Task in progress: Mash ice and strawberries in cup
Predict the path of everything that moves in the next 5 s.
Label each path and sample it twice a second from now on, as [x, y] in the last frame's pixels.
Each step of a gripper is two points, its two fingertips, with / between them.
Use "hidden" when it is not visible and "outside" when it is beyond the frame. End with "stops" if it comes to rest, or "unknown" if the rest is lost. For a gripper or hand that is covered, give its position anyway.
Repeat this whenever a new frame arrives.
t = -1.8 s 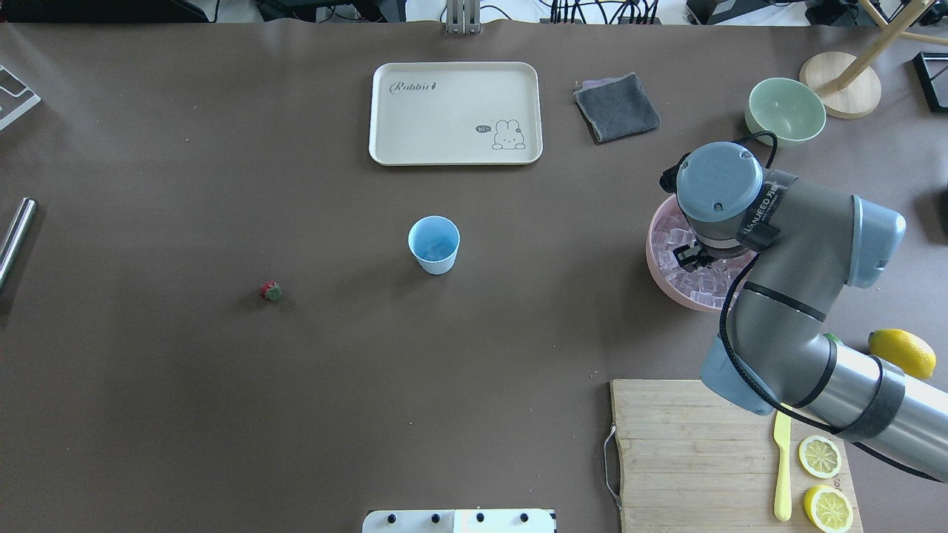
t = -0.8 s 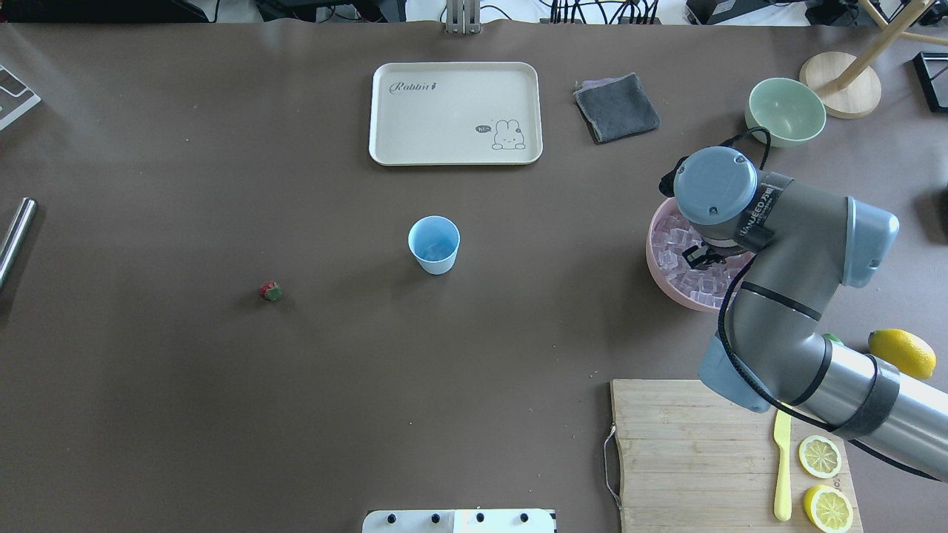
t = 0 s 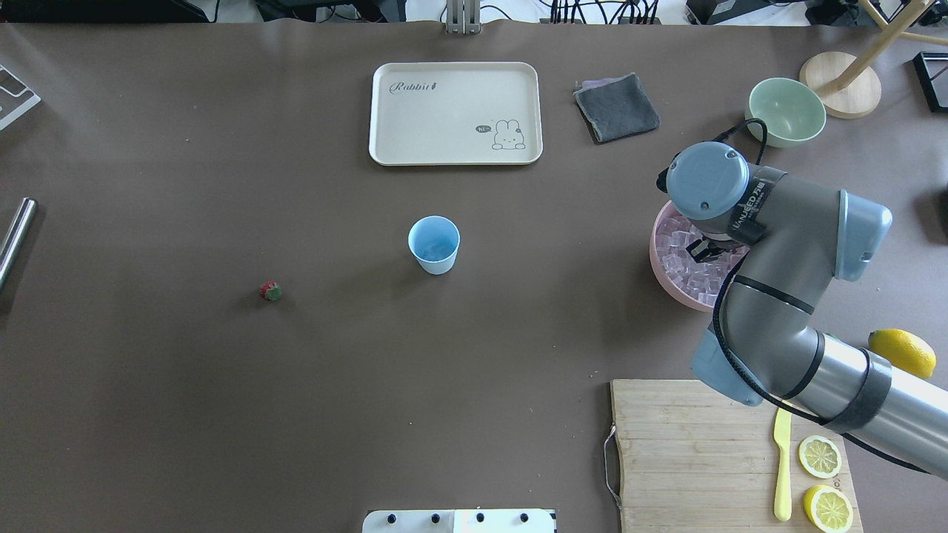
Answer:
robot's left gripper: outside outside outside outside outside outside outside outside [30, 135]/[89, 132] [202, 165]/[258, 164] [184, 194]/[242, 193]
robot's right gripper: [734, 245]/[753, 233] [701, 227]/[723, 216] [581, 226]/[604, 221] [459, 246]/[482, 243] [429, 246]/[451, 245] [431, 231]/[453, 229] [425, 228]/[448, 228] [409, 230]/[466, 229] [506, 209]/[566, 200] [705, 162]/[768, 150] [834, 191]/[894, 173]

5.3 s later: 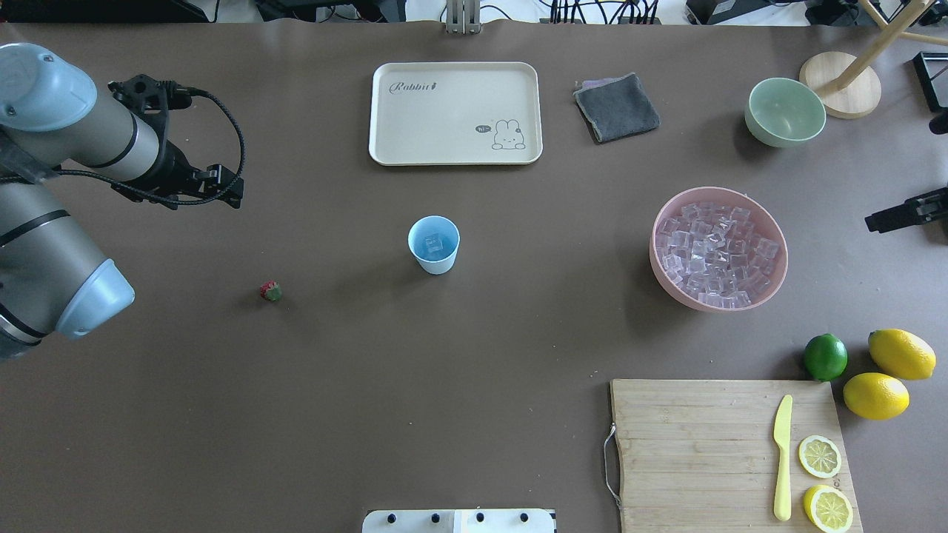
red strawberry: [270, 292] [270, 292] [270, 292] [270, 292] [270, 292] [293, 273] [358, 220] [408, 226] [432, 237] [431, 253] [432, 253]
robot's left gripper: [188, 211]/[245, 211] [217, 238]/[272, 238] [244, 270]/[297, 273] [251, 285]/[303, 290] [259, 293]/[282, 295] [279, 271]/[300, 273] [352, 220]/[375, 218] [410, 224]/[433, 219] [423, 237]/[447, 231] [355, 232]/[406, 220] [186, 214]/[246, 211]
robot's right gripper: [898, 246]/outside [939, 275]/outside outside outside outside outside outside outside outside outside outside

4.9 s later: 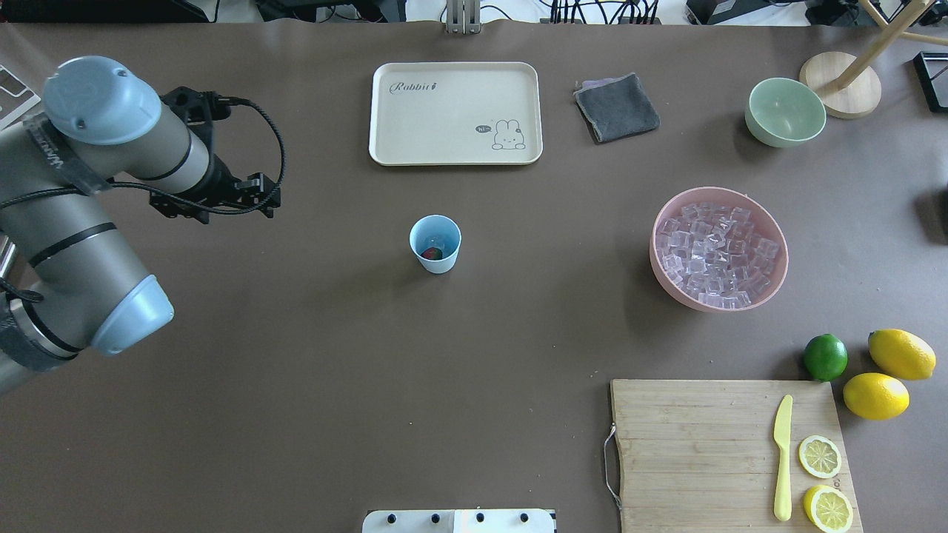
steel muddler with black tip: [10, 249] [10, 249] [10, 249] [10, 249] [10, 249] [19, 242] [42, 224] [99, 154] [206, 82] [372, 87] [417, 131]
robot's left gripper: [214, 219]/[273, 213] [34, 202]/[95, 207] outside/[23, 217] outside/[21, 232] outside/[26, 240] [4, 243]/[37, 248] [35, 233]/[50, 236] [104, 137]/[119, 140] [240, 49]/[257, 51] [365, 61]/[385, 63] [413, 122]/[434, 123]

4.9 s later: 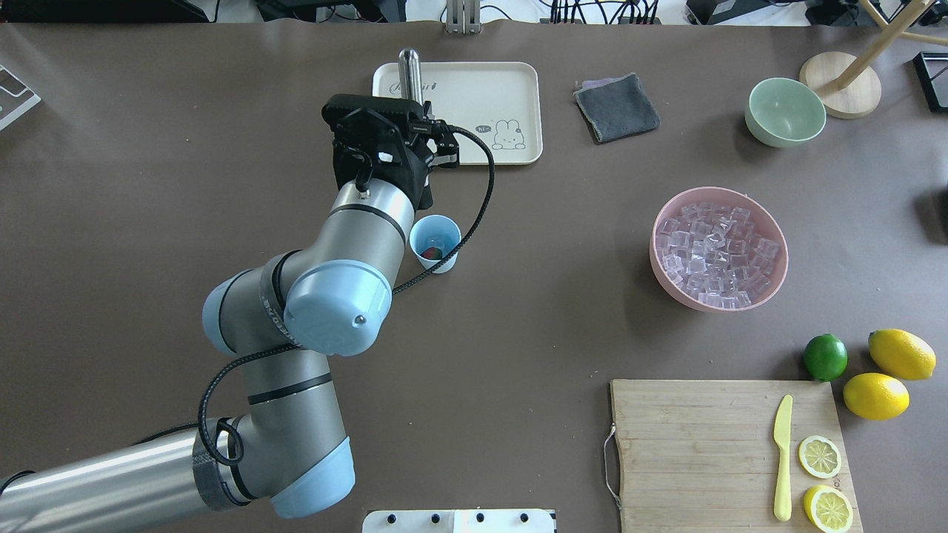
steel muddler with black tip: [416, 123] [421, 169] [425, 192] [421, 138] [425, 143] [430, 149] [434, 154] [316, 105] [88, 149] [1, 204] hidden
robot's left gripper: [409, 112]/[431, 114] [409, 143]/[429, 144] [417, 176]/[436, 177] [411, 118]/[432, 120] [415, 144]/[435, 145] [418, 169]/[437, 170] [423, 131]/[443, 132] [313, 74]/[333, 76] [82, 117]/[98, 117] outside outside

